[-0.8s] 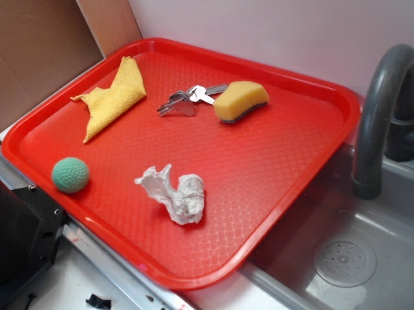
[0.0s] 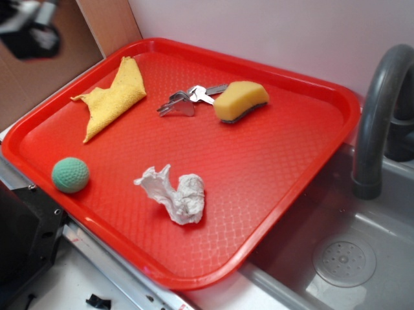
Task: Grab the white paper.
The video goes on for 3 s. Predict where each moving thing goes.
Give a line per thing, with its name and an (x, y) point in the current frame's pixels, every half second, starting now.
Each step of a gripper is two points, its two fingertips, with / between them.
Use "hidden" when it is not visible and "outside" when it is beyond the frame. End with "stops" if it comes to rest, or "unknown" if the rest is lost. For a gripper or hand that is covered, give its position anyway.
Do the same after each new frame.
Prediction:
crumpled white paper: (177, 195) (179, 197) (182, 200) (178, 194) (147, 159) (117, 124) (99, 103)
robot's right gripper: outside/(49, 56) (116, 136)/(177, 129) (151, 184)/(209, 186) (180, 200)/(232, 204) (191, 201)/(224, 205) (166, 152)/(183, 159) (97, 69)/(104, 77)

